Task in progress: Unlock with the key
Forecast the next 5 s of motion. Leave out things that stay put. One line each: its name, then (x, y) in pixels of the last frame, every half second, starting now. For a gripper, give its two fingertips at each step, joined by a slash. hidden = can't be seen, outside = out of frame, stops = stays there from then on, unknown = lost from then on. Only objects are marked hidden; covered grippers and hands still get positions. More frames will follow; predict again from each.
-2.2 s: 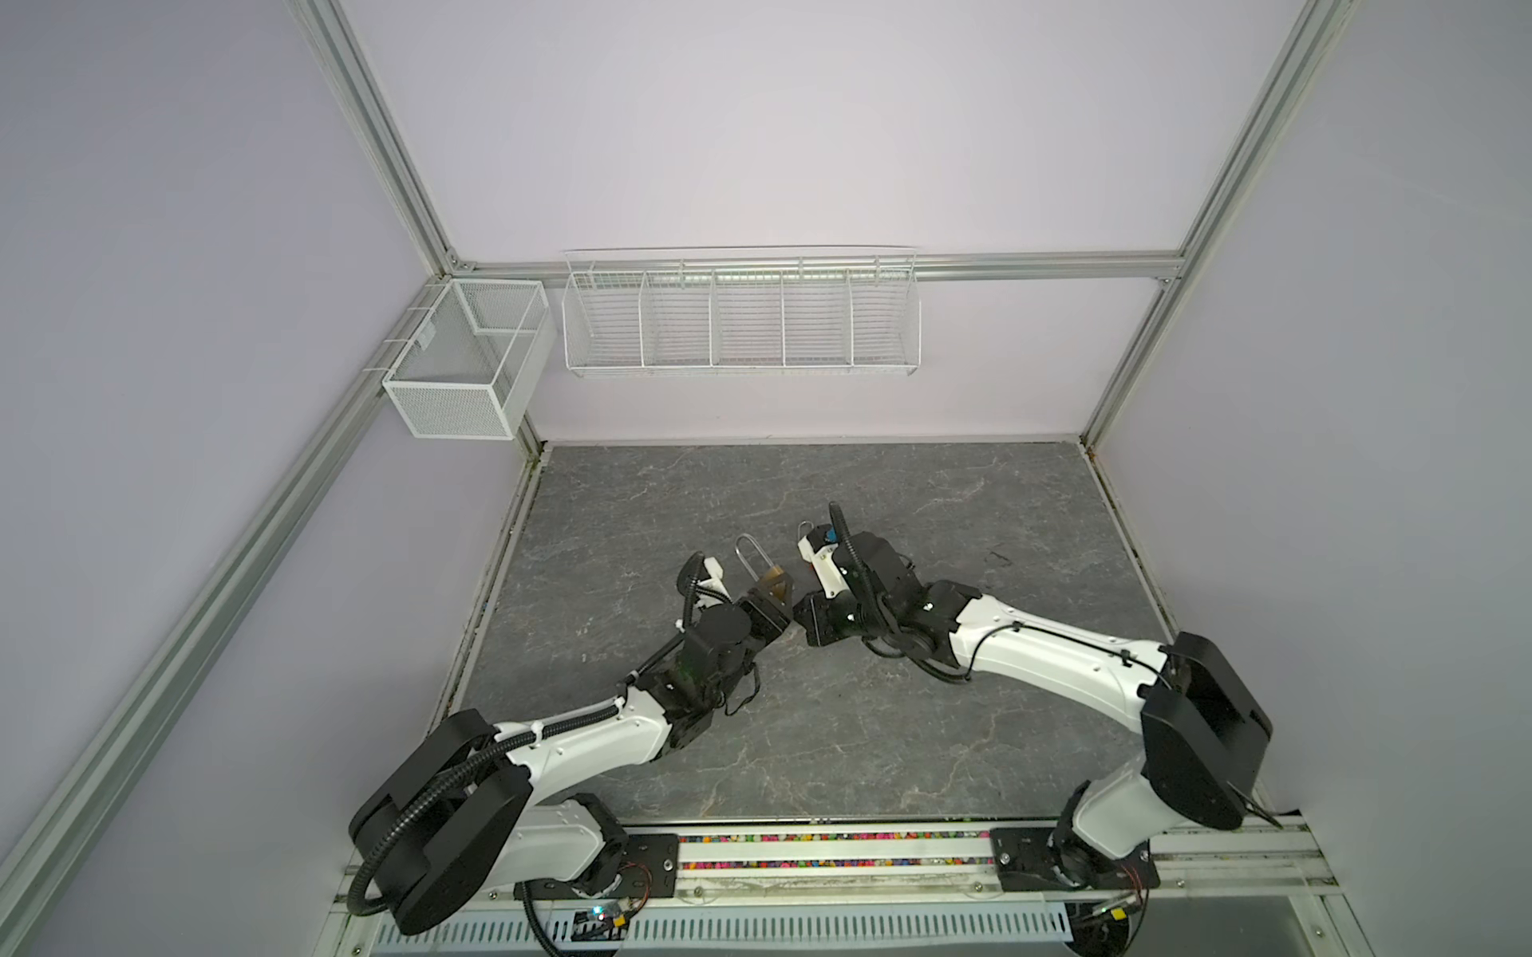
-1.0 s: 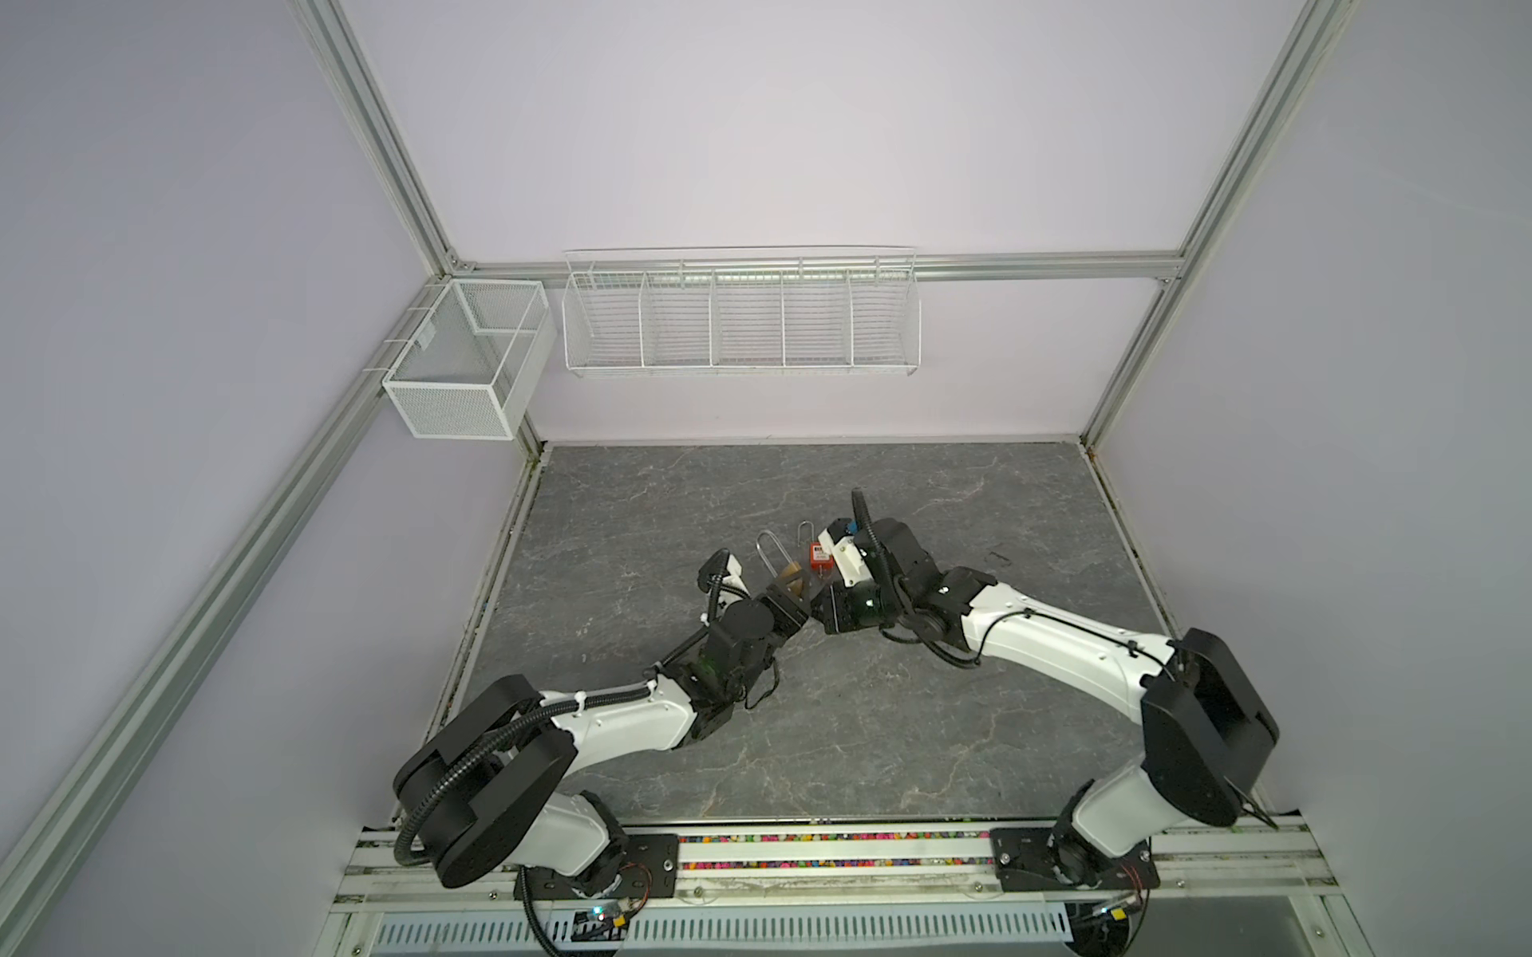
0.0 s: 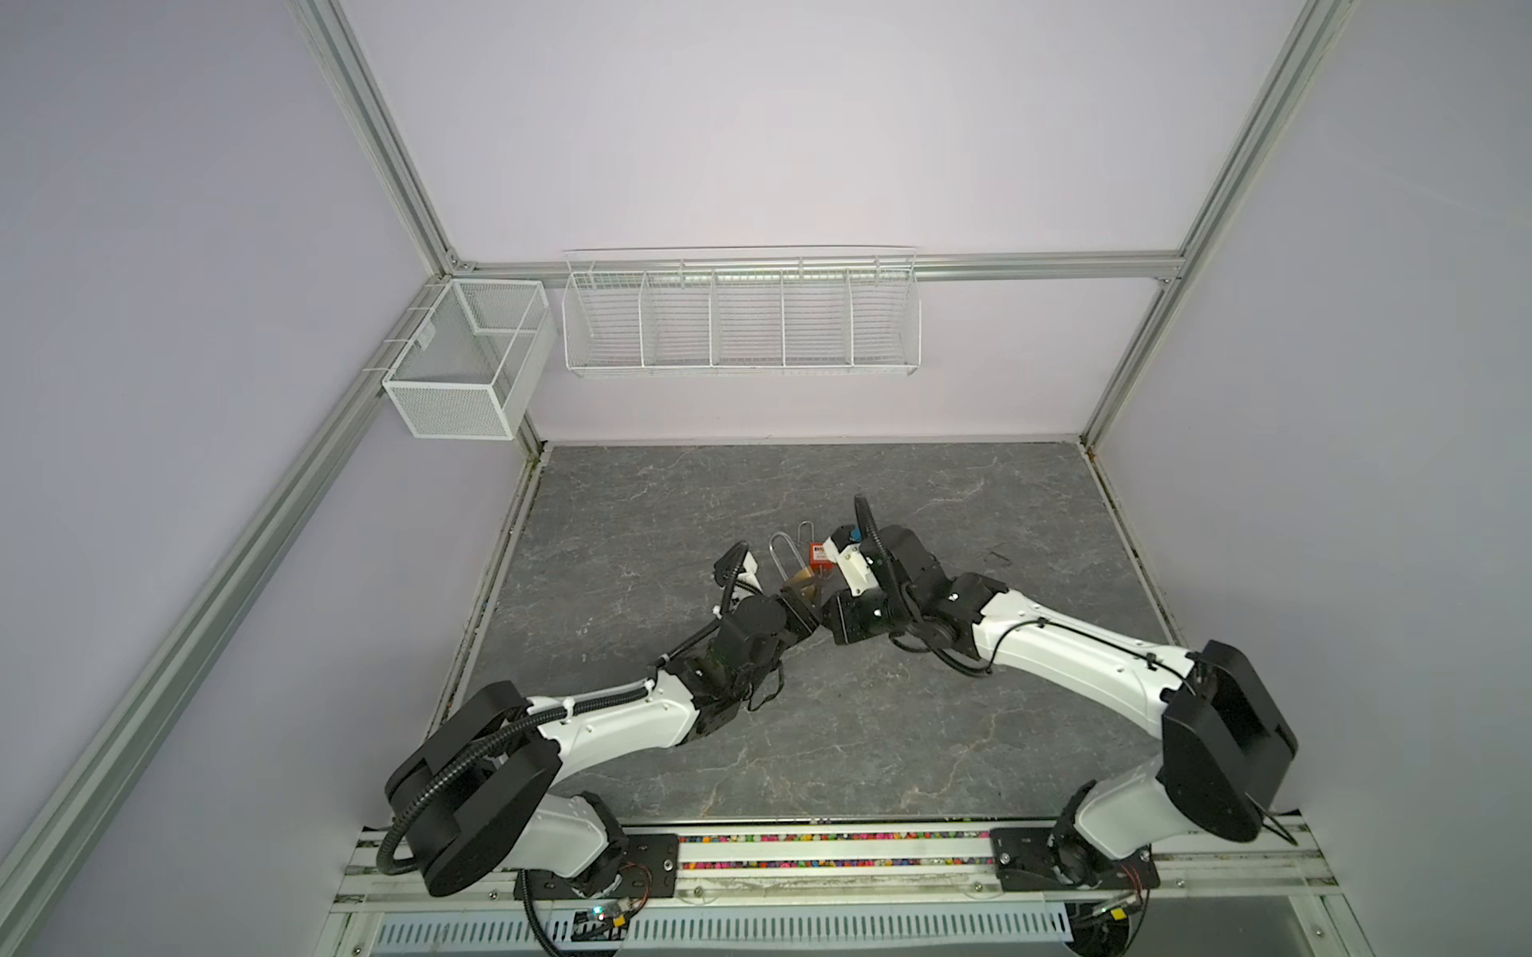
brass padlock: (797, 572) (797, 584) (801, 600) (799, 617) (786, 616) (795, 624) (795, 612) stops
small silver key: (819, 610) (819, 622) (823, 638) (820, 656) (812, 656) (816, 660) (816, 651) stops
robot's left gripper: (793, 599)/(816, 586) (796, 611)/(817, 597) (799, 625)/(820, 610) (793, 645)/(815, 629) (783, 644)/(806, 628) (785, 648)/(810, 634) (788, 639)/(811, 626) stops
robot's right gripper: (818, 615)/(821, 614) (819, 625)/(821, 624) (823, 638)/(825, 638) (822, 661)/(824, 660) (813, 660)/(815, 660) (814, 666)/(815, 666) (814, 658)/(816, 658) (819, 650)/(821, 650) stops

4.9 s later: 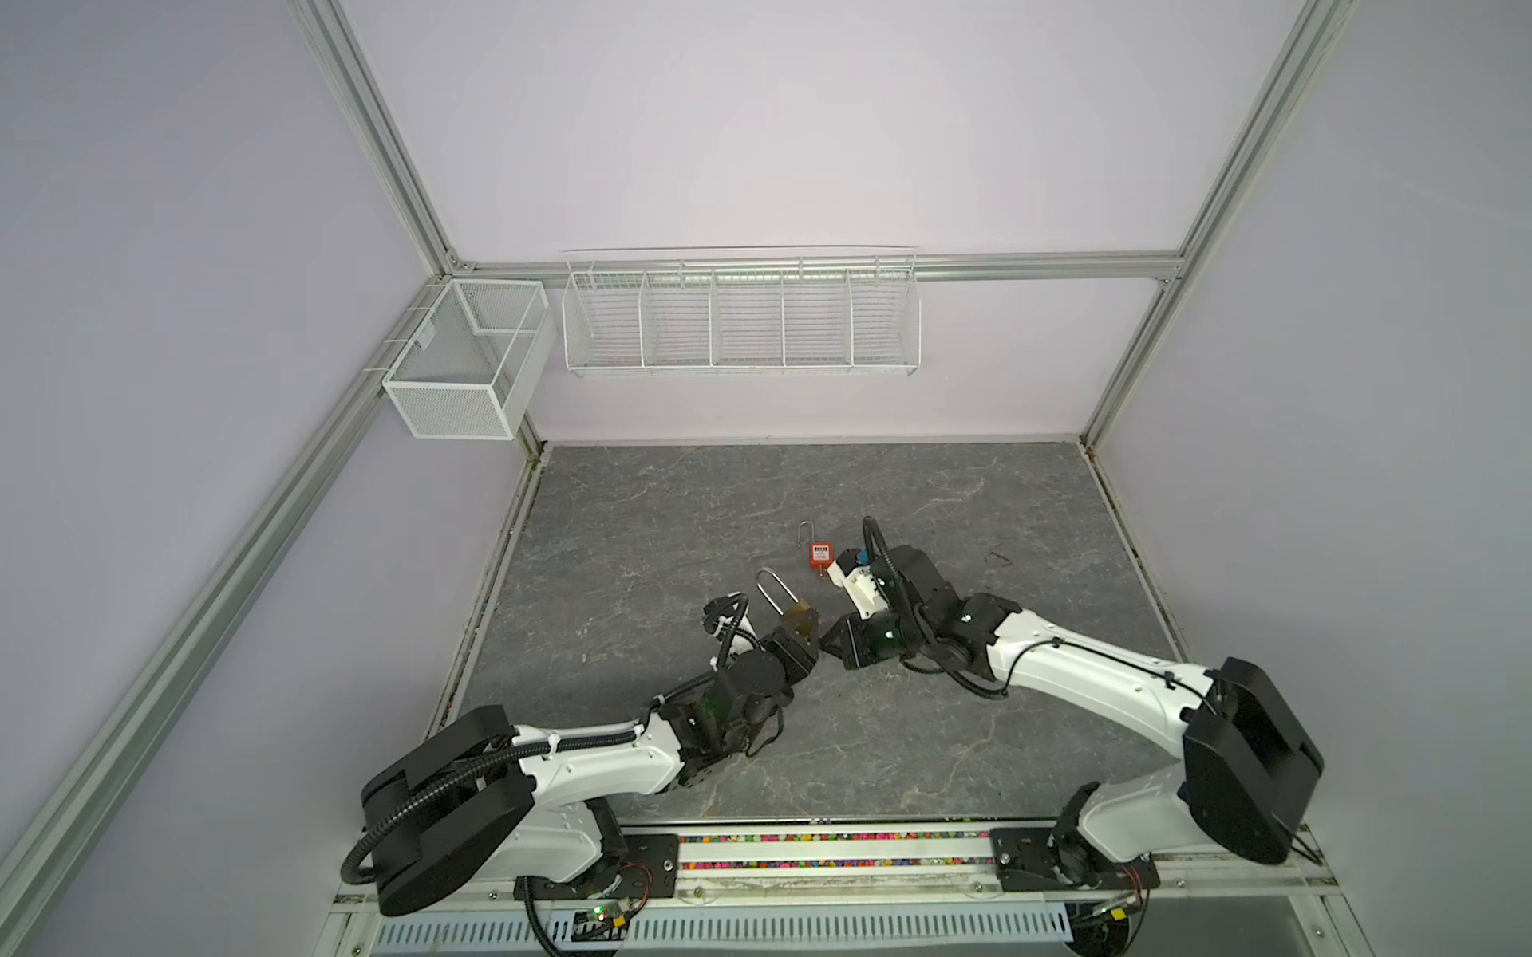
brass padlock: (790, 608) (789, 604) (794, 605) (800, 607) (800, 615) (800, 617) (801, 617) (808, 619) (819, 621) (824, 619) (810, 610)
small silver key: (819, 641) (816, 637) (820, 639) (827, 639) (832, 643) hidden hidden hidden (864, 648) (866, 651) hidden
robot's left gripper: (791, 631)/(812, 618) (787, 627)/(808, 613) (792, 629)/(813, 615) (798, 631)/(819, 617) (802, 635)/(823, 621) (785, 628)/(786, 627) (743, 636)/(764, 618) (700, 632)/(727, 599) (697, 645)/(725, 611) (733, 636)/(758, 608) (783, 601)/(801, 580)
robot's right gripper: (824, 641)/(826, 641) (819, 637)/(821, 637) (823, 640)/(825, 639) (829, 641)/(831, 641) (837, 621)/(844, 620) (846, 603)/(865, 601) (807, 622)/(845, 600) (796, 643)/(828, 604) (806, 635)/(824, 611) (823, 637)/(843, 616) (802, 626)/(824, 605)

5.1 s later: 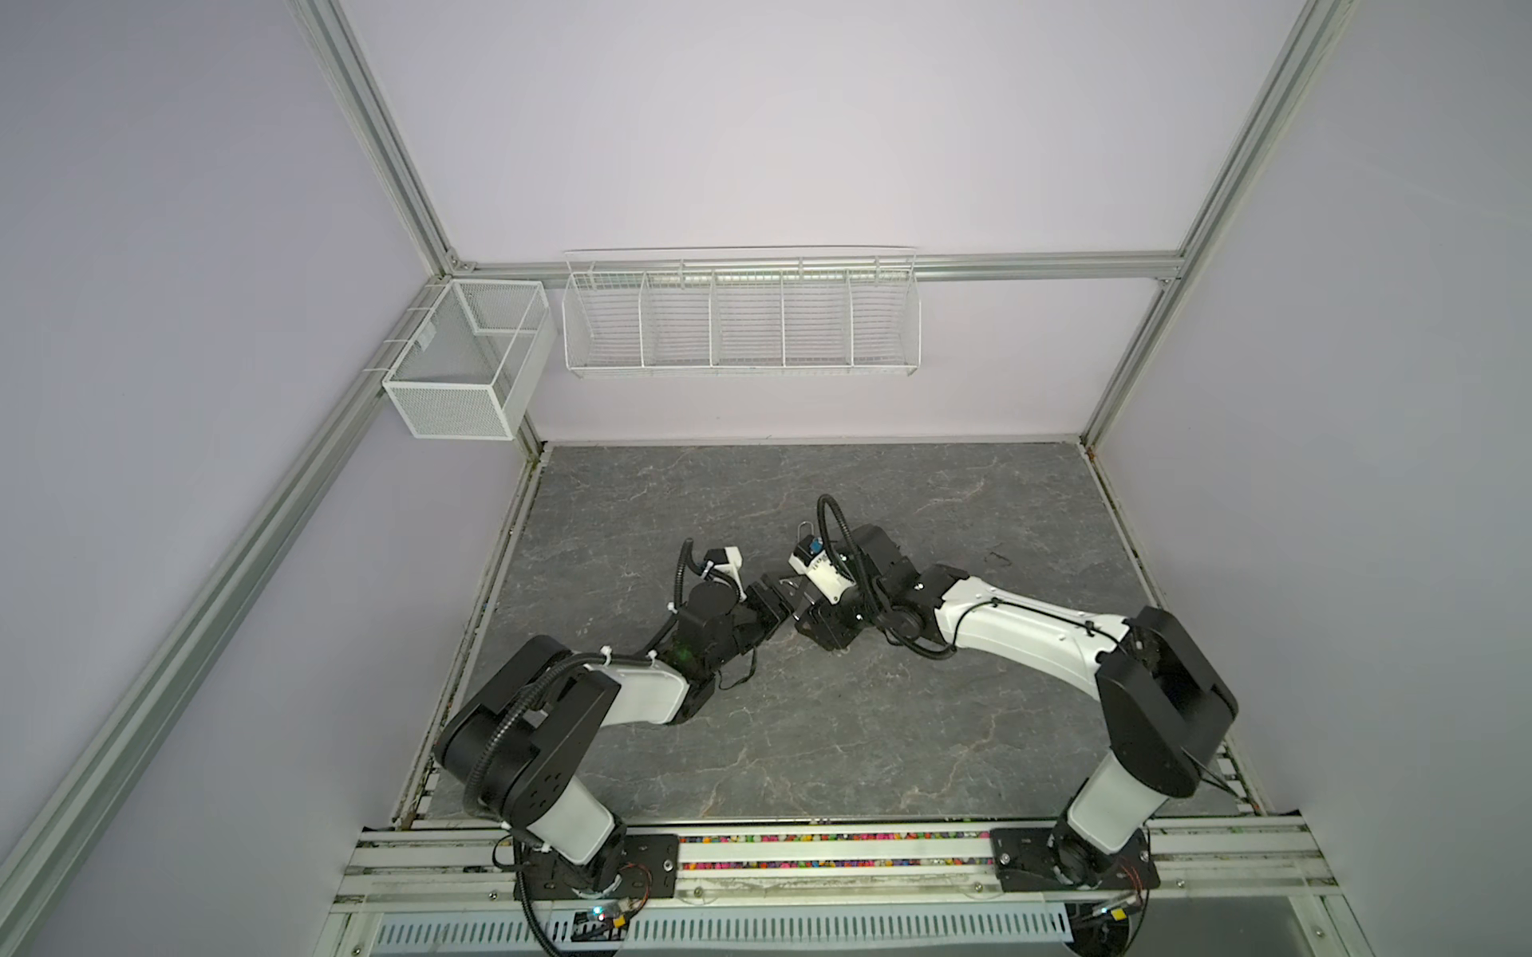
brass padlock: (807, 608) (794, 605) (780, 604) (766, 603) (746, 587) (742, 584) (741, 580) (740, 575) (740, 574) (740, 564) (744, 560)
small silver key: hidden hidden hidden (797, 634) (783, 616) (780, 610) (779, 606) (776, 603) (775, 601) (775, 592) (776, 585)
robot's left gripper: (790, 595)/(807, 576) (802, 580)/(804, 577) (802, 580)/(803, 579) (753, 570)/(754, 569) (728, 552)/(729, 552) (728, 552)/(728, 551) (724, 547)/(724, 547) (722, 542)/(722, 542) (724, 543)/(725, 542) (727, 530)/(728, 530) (741, 528)/(746, 527)
robot's right gripper: (799, 626)/(821, 605) (796, 616)/(820, 596) (797, 619)/(825, 597) (833, 608)/(855, 596) (803, 594)/(805, 595) (784, 597)/(783, 595) (783, 600)/(783, 599) (780, 602)/(780, 601) (779, 600)/(779, 600) (772, 586)/(772, 586) (773, 582)/(773, 582)

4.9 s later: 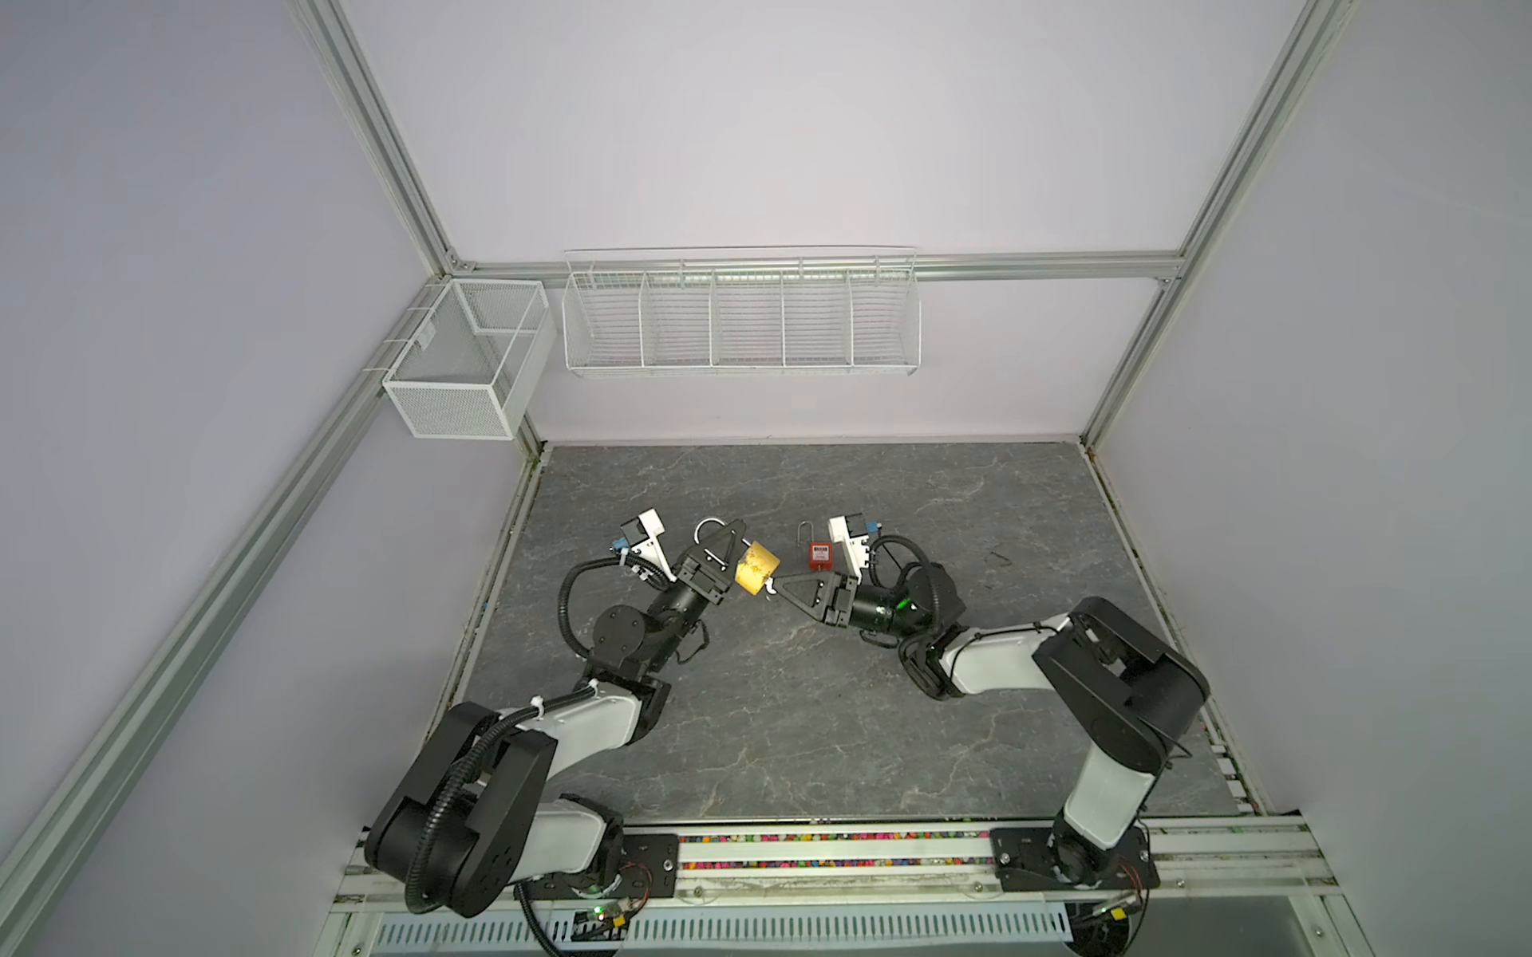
brass padlock: (744, 560) (742, 557) (739, 555) (743, 560) (757, 577) (773, 604) (781, 608) (789, 607) (814, 600) (831, 562) (831, 557)
small silver key: (775, 586) (778, 577) (778, 570) (782, 574) (792, 600) (801, 638) (806, 644) (812, 646) (831, 641) (835, 607) (833, 600)
robot's left gripper: (739, 526)/(743, 526) (756, 537)/(765, 540) (765, 543)/(773, 546) (761, 543)/(763, 543) (774, 558)/(779, 560) (799, 605)/(802, 610) (810, 611)/(813, 616) (808, 606)/(812, 612) (794, 590)/(810, 613) (802, 582)/(813, 604) (803, 569)/(814, 587)
robot's right gripper: (773, 582)/(773, 582) (778, 573)/(778, 573) (781, 565)/(781, 564) (782, 560)/(782, 559) (803, 558)/(806, 552) (801, 579)/(803, 553) (777, 593)/(776, 578) (774, 583)/(774, 580) (807, 565)/(808, 563) (829, 528)/(830, 527) (830, 526)/(830, 525)

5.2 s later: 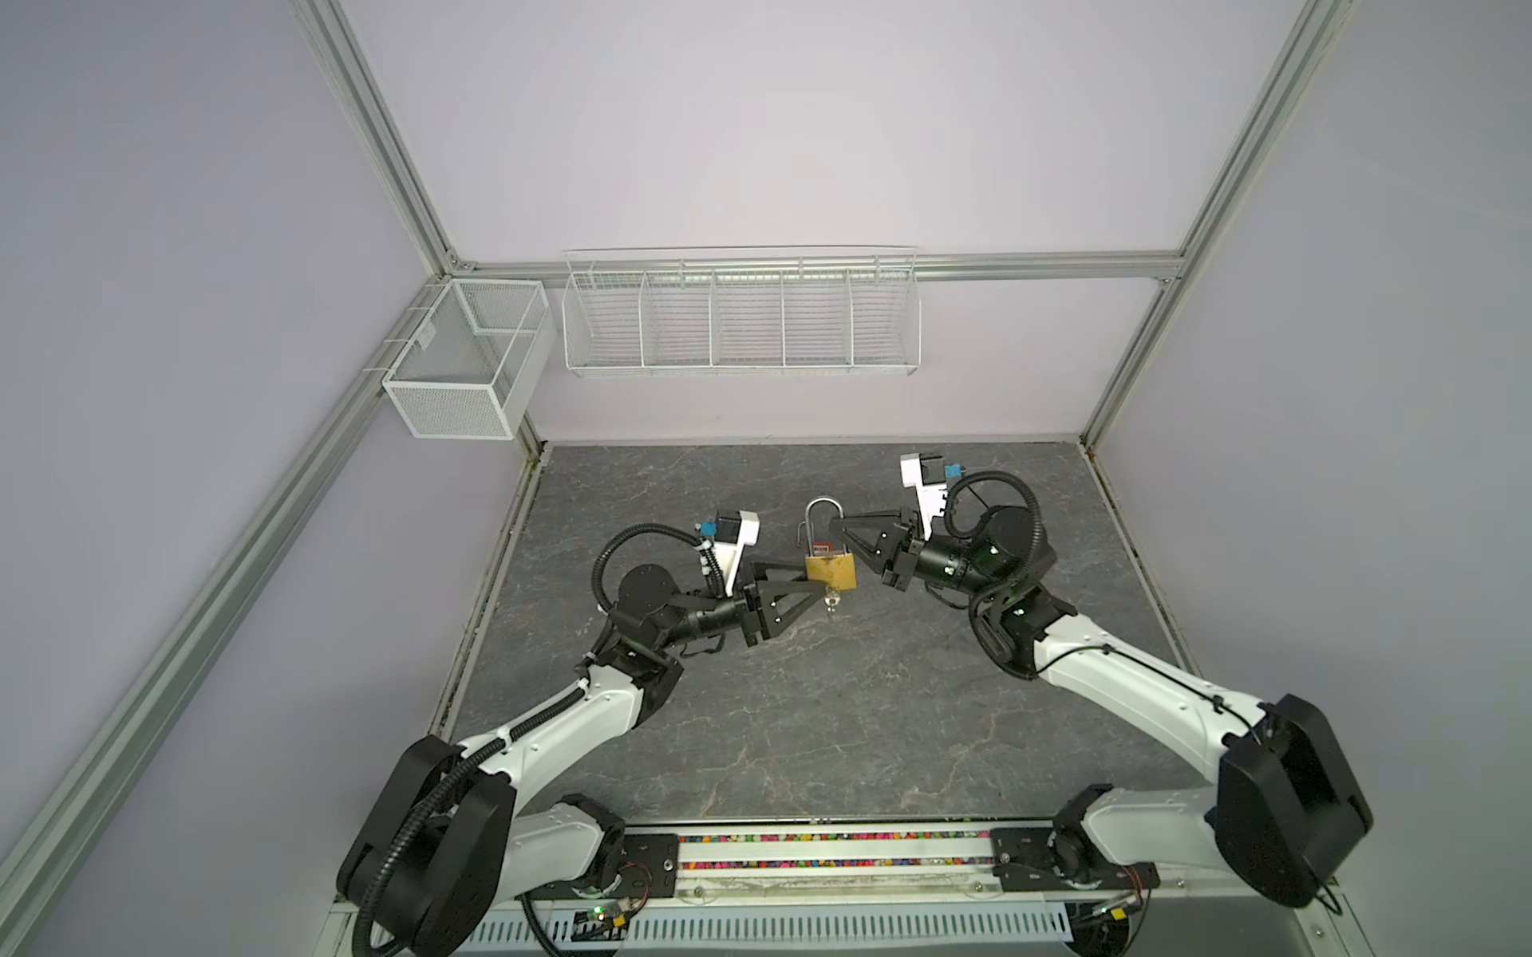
brass padlock: (831, 555) (828, 543) (826, 541) (780, 548) (780, 529) (790, 534) (790, 532) (790, 531) (782, 532) (773, 535) (778, 562)
small silver key: (833, 598) (833, 589) (829, 587) (792, 589) (802, 567) (809, 574) (809, 573) (809, 572) (802, 572) (795, 574) (800, 601)
robot's left gripper: (814, 571)/(821, 589) (839, 562)/(841, 569) (840, 562)/(841, 567) (791, 559)/(796, 562) (797, 540)/(799, 543) (805, 546)/(807, 550) (806, 547)/(808, 551) (804, 545)/(807, 549) (808, 548)/(810, 552) (785, 543)/(790, 542) (795, 573)/(799, 569)
robot's right gripper: (831, 523)/(831, 521) (829, 512)/(830, 511) (832, 514)/(838, 500) (888, 556)/(918, 541) (839, 590)/(858, 577) (820, 572)/(831, 559) (807, 576)/(809, 572) (804, 573)/(805, 572) (824, 581)/(845, 564) (813, 609)/(846, 580) (797, 609)/(821, 583)

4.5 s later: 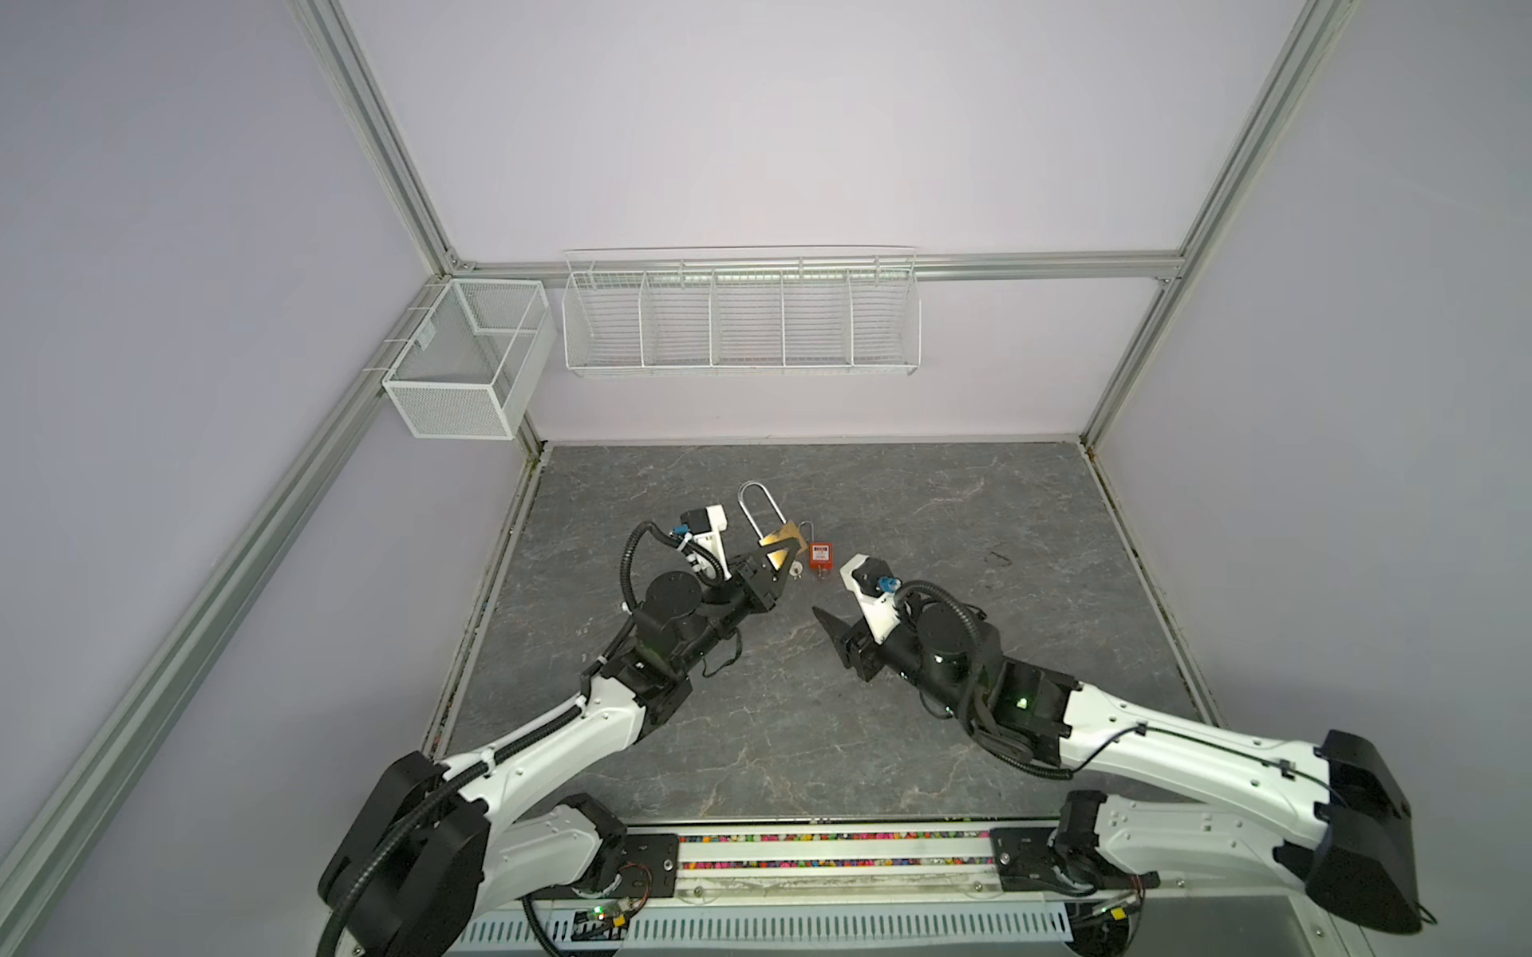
brass padlock: (773, 534) (778, 560) (776, 560) (775, 560) (773, 558) (773, 555) (771, 554) (786, 569) (805, 592) (815, 602) (822, 603)
small silver key: (795, 572) (799, 599) hidden hidden hidden hidden (795, 596) (804, 614) (812, 641) (816, 652) (822, 653)
robot's left gripper: (787, 544)/(792, 543) (793, 571)/(798, 567) (793, 573)/(797, 569) (793, 575)/(797, 571) (792, 571)/(796, 567) (793, 569)/(797, 566) (794, 570)/(798, 568) (796, 581)/(801, 581) (812, 617)/(818, 621) (819, 623)/(824, 628) (827, 623)/(831, 628)
robot's right gripper: (815, 609)/(848, 580) (800, 607)/(824, 582) (791, 602)/(814, 579) (793, 602)/(813, 580) (794, 594)/(802, 585) (798, 591)/(802, 587) (795, 600)/(808, 585) (841, 601)/(877, 568) (831, 585)/(866, 546) (809, 569)/(836, 540) (806, 550)/(836, 526)

